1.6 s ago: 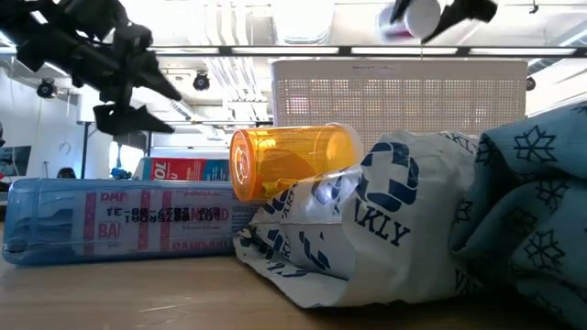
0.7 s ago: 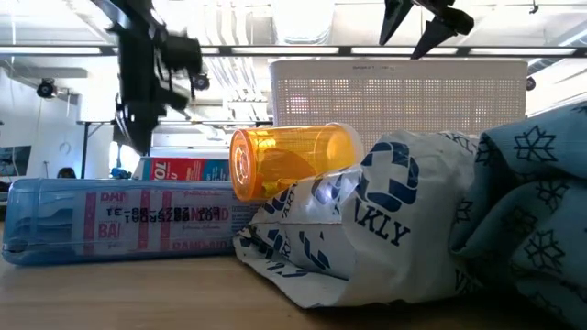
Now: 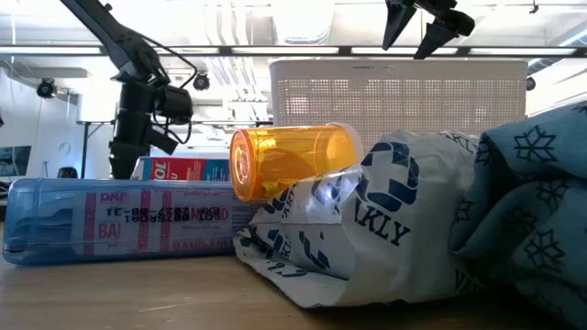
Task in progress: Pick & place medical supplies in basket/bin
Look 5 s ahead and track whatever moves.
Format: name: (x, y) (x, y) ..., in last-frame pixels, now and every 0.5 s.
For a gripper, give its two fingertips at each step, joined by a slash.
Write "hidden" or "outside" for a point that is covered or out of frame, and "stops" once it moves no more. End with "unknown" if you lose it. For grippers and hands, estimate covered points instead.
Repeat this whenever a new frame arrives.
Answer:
red and blue cardboard box: (188, 178) (188, 178) (188, 178) (188, 178) (188, 178) (188, 178) (188, 178) (188, 178) (188, 178) (176, 170) (203, 67)
robot's left gripper: (123, 184)/(122, 190) (121, 204)/(119, 209) (171, 154)/(174, 156) (276, 27)/(279, 15) (318, 62)/(327, 45) (251, 31)/(250, 8) (185, 118)/(184, 96) (182, 156)/(174, 139) (184, 193)/(171, 184) (163, 168)/(162, 167) (178, 47)/(178, 47)
robot's right gripper: (385, 51)/(413, 64) (385, 51)/(413, 64) (385, 52)/(413, 65) (385, 54)/(413, 66) (388, 29)/(416, 46) (401, 33)/(426, 48) (393, 28)/(418, 46) (392, 25)/(419, 45) (392, 27)/(420, 47) (393, 31)/(422, 50) (391, 38)/(420, 53)

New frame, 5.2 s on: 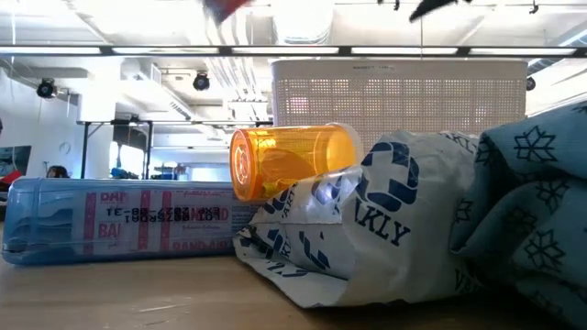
red and blue cardboard box: (226, 2) (342, 40) hidden hidden hidden hidden hidden hidden hidden hidden hidden
orange pill bottle: (295, 162) (295, 162) (295, 162) (295, 162) (295, 162) (295, 162) (295, 162) (287, 164) (281, 164) (277, 63) hidden
blue plastic Band-Aid case: (138, 221) (138, 221) (138, 221) (138, 221) (138, 221) (138, 221) (138, 221) (138, 221) (135, 220) (157, 221) (169, 222)
robot's left gripper: outside (319, 38)/(319, 38) (336, 75)/(342, 70) (268, 31)/(269, 17) (200, 55)/(203, 32) (167, 88)/(168, 62) (159, 87)/(157, 59) (150, 103)/(148, 76) (145, 108)/(142, 82) (145, 108)/(141, 83) (148, 110)/(145, 87)
robot's right gripper: (379, 4)/(408, 20) outside outside/(437, 6) (411, 3)/(438, 27) (435, 7)/(452, 51) (436, 94)/(456, 128) (431, 75)/(367, 119) (323, 133)/(283, 157) (317, 179)/(290, 190) (315, 111)/(308, 115) (316, 9)/(331, 11)

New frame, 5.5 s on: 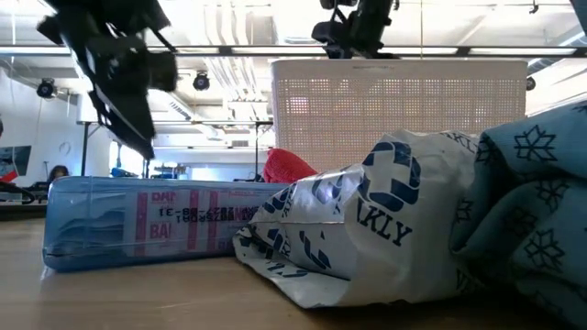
green bandage roll: hidden hidden hidden hidden hidden hidden hidden hidden (210, 165) (231, 102) (318, 58)
robot's left gripper: (153, 156)/(155, 141) (176, 170)/(161, 166) (202, 190)/(176, 205) (178, 178)/(159, 187) (191, 167)/(190, 160) (199, 159)/(168, 168) (207, 185)/(172, 200) (228, 198)/(197, 216) (231, 184)/(222, 190) (237, 29)/(235, 28) (328, 43)/(332, 40)
robot's right gripper: (333, 90)/(355, 99) (365, 37)/(382, 43) (379, 31)/(395, 35) (386, 55)/(401, 55) (374, 64)/(391, 65) (374, 63)/(392, 66) (373, 63)/(393, 66) (372, 63)/(393, 66) (372, 62)/(393, 67) (373, 63)/(392, 66) (393, 27)/(416, 33)

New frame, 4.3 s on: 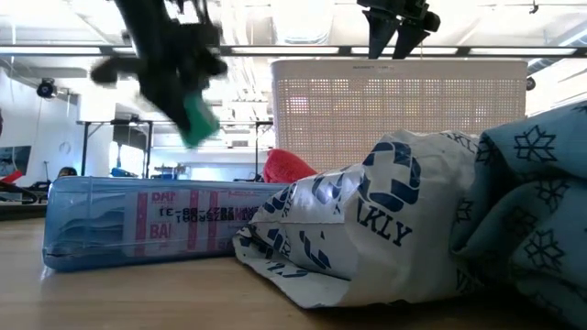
green bandage roll: (196, 120) (283, 76) (336, 49) hidden hidden hidden hidden hidden hidden hidden hidden
small white roll: hidden hidden hidden hidden hidden hidden hidden (198, 75) (261, 49) hidden hidden
robot's left gripper: (199, 129)/(192, 131) outside (322, 68)/(327, 63) (240, 61)/(247, 49) (240, 130)/(224, 140) (248, 191)/(226, 206) (235, 223)/(221, 230) (163, 174)/(162, 174) (252, 13)/(254, 10) (342, 87)/(346, 84) (309, 39)/(315, 32)
robot's right gripper: (372, 63)/(393, 66) (381, 48)/(401, 49) (409, 27)/(432, 34) (408, 54)/(430, 57) (399, 51)/(421, 55) (398, 47)/(422, 53) (397, 47)/(422, 54) (397, 47)/(422, 54) (393, 44)/(420, 50) (397, 25)/(423, 35) (424, 17)/(442, 38)

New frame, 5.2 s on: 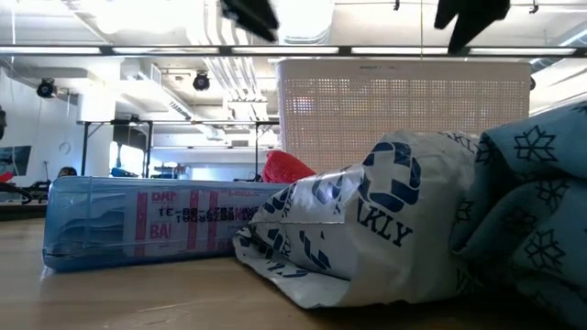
long white gauze roll: hidden hidden hidden hidden hidden (312, 30) (387, 62) hidden hidden hidden hidden
white perforated basket: (404, 136) (404, 136) (397, 138) (392, 140) stops
robot's left gripper: (270, 36)/(275, 27) (169, 91)/(179, 73) (150, 97)/(158, 77) (144, 102)/(152, 84) (142, 105)/(149, 87) (151, 97)/(158, 78) (154, 97)/(162, 73) (151, 94)/(154, 61) (152, 130)/(159, 103) (154, 135)/(156, 109) (147, 106)/(144, 76)
robot's right gripper: (439, 30)/(450, 54) (440, 111)/(438, 122) (356, 187)/(372, 185) (339, 218)/(355, 208) (325, 154)/(331, 157) (326, 5)/(334, 10) (364, 84)/(379, 84) (367, 72)/(377, 71) (392, 13)/(406, 42) (379, 70)/(412, 101) (366, 140)/(405, 159)

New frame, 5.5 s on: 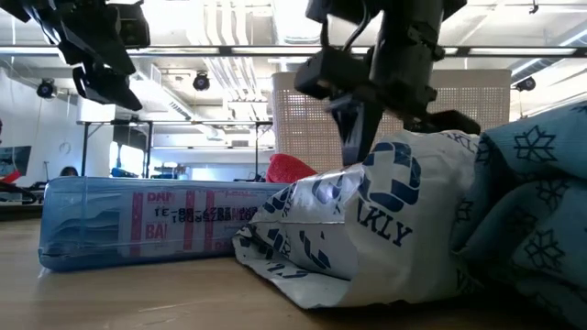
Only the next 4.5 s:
orange bottle with white cap: hidden hidden (356, 74) (350, 39) hidden hidden hidden hidden hidden hidden
blue plastic Band-Aid case: (165, 223) (154, 223) (154, 223) (154, 223) (154, 223) (154, 223) (154, 223) (154, 223) (154, 223) (147, 223)
white perforated basket: (392, 140) (392, 140) (392, 140) (392, 140) (392, 140) (392, 140) (392, 140) (398, 141) (405, 141) (405, 141)
robot's left gripper: (140, 105)/(136, 76) (135, 114)/(130, 87) (132, 115)/(126, 87) (135, 118)/(133, 93) (131, 120)/(138, 90) (148, 122)/(155, 90) (190, 136)/(186, 114) (270, 141)/(265, 133) (304, 160)/(299, 150) (276, 191)/(273, 178)
robot's right gripper: (353, 188)/(392, 200) (344, 220)/(378, 226) (330, 83)/(347, 98) (336, 32)/(349, 44) (337, 57)/(359, 70) (340, 8)/(356, 30) outside/(382, 18) (379, 4)/(395, 33) outside/(406, 26) (397, 3)/(410, 30)

